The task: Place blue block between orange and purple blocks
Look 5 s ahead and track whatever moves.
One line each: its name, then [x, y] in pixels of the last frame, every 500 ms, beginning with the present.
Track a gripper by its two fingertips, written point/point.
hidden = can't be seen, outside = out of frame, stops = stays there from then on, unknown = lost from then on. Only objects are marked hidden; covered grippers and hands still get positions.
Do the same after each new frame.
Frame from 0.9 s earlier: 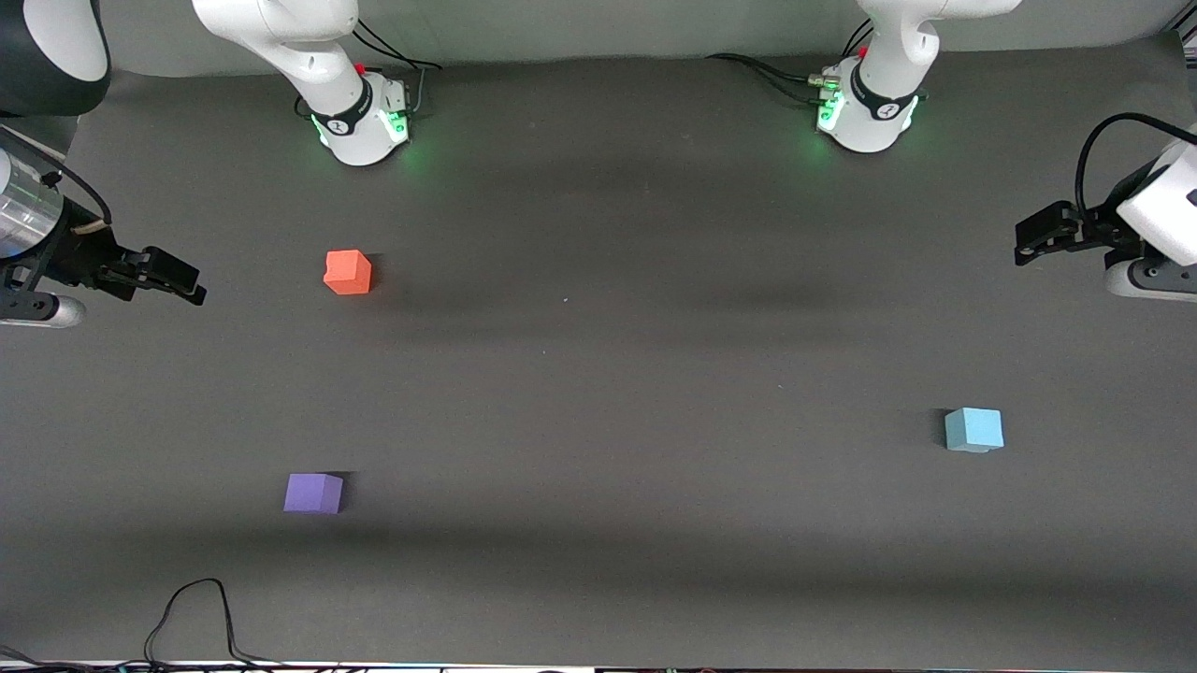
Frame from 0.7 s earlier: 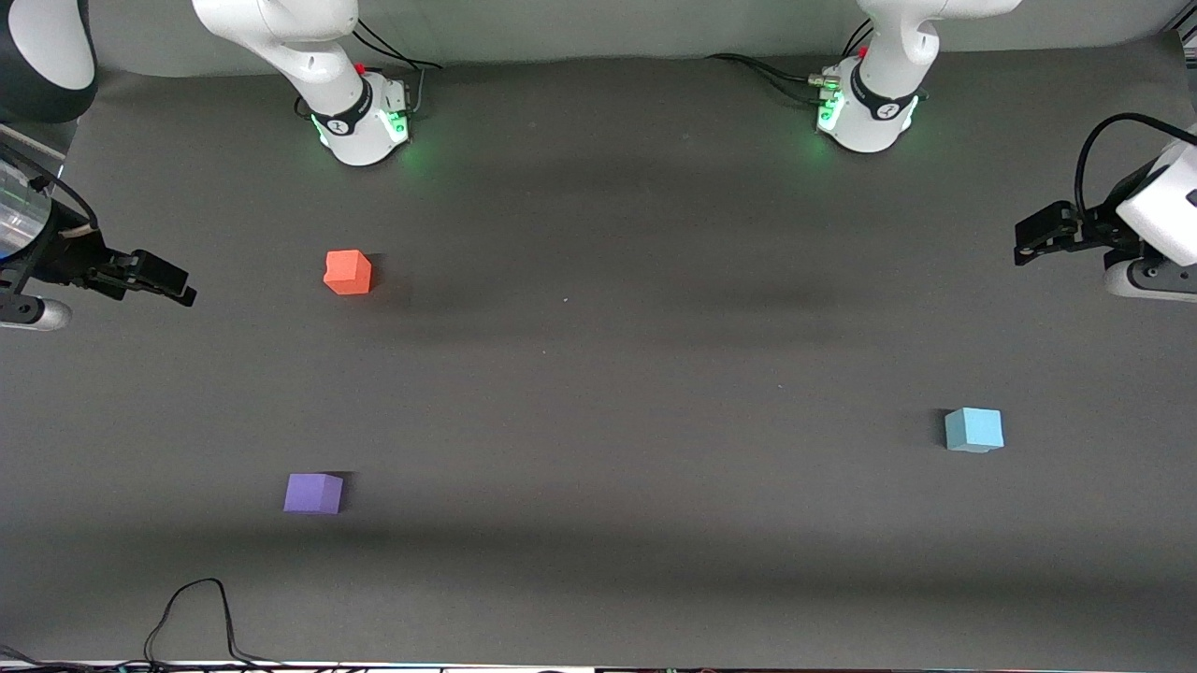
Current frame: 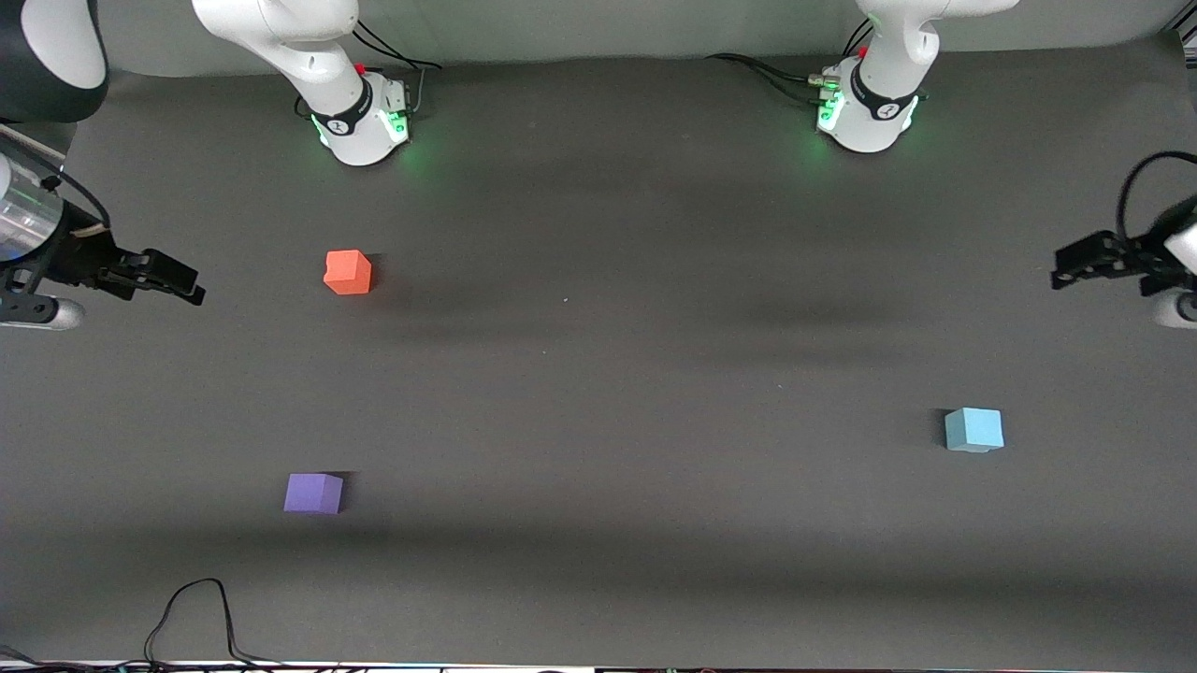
light blue block: [974, 430] [974, 430] [974, 430] [974, 430] [974, 430] [974, 430] [1010, 425] [882, 387] [647, 318] [574, 316] [574, 318]
robot's left gripper: [1058, 281]/[1141, 288] [1095, 317]/[1177, 325] [1029, 373]/[1099, 381] [968, 409]/[1026, 416] [947, 421]/[1000, 428] [958, 427]/[990, 431] [988, 426]/[1023, 430] [886, 380]/[924, 380] [625, 322]/[659, 321] [560, 311]/[588, 312] [550, 320]/[596, 322]
robot's right gripper: [135, 294]/[199, 299] [148, 294]/[213, 297] [149, 294]/[214, 296] [149, 291]/[215, 292] [144, 285]/[211, 287] [134, 285]/[200, 288] [131, 285]/[197, 289] [156, 287]/[222, 287] [154, 287]/[220, 288] [154, 287]/[220, 287] [174, 296]/[240, 293]

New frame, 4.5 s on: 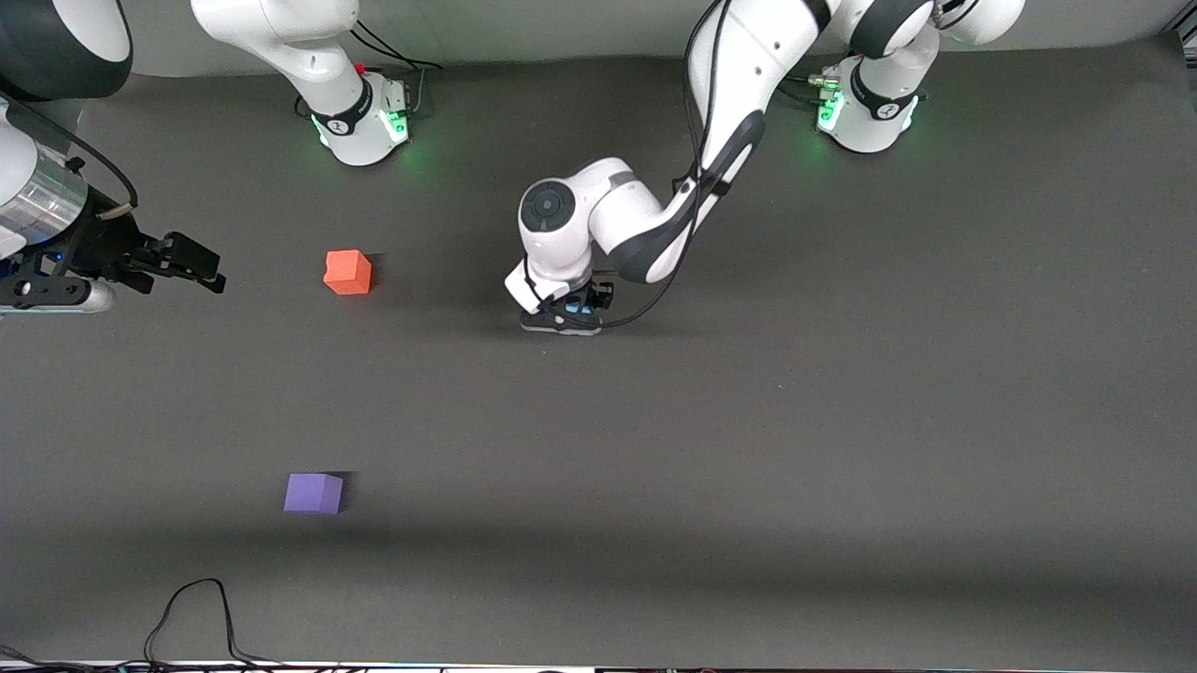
light blue block: [574, 316] [574, 318] [574, 320] [574, 321] [574, 322] [574, 322] [555, 325] [434, 350] [354, 362] [333, 374] [333, 381]
robot's left gripper: [559, 309]/[588, 311] [551, 319]/[595, 321] [619, 357]/[676, 355] [885, 385]/[947, 389] [1044, 329]/[1122, 331] [1056, 277]/[1140, 280] [1036, 271]/[1121, 276] [1034, 270]/[1118, 274] stops
robot's right gripper: [154, 287]/[220, 287] [170, 294]/[236, 291] [255, 311]/[320, 304] [444, 328]/[504, 320] [530, 346]/[581, 344] [554, 330]/[602, 330] [556, 317]/[584, 316] [435, 337]/[469, 339] [321, 356]/[352, 359] [318, 371]/[346, 372] [316, 378]/[350, 379]

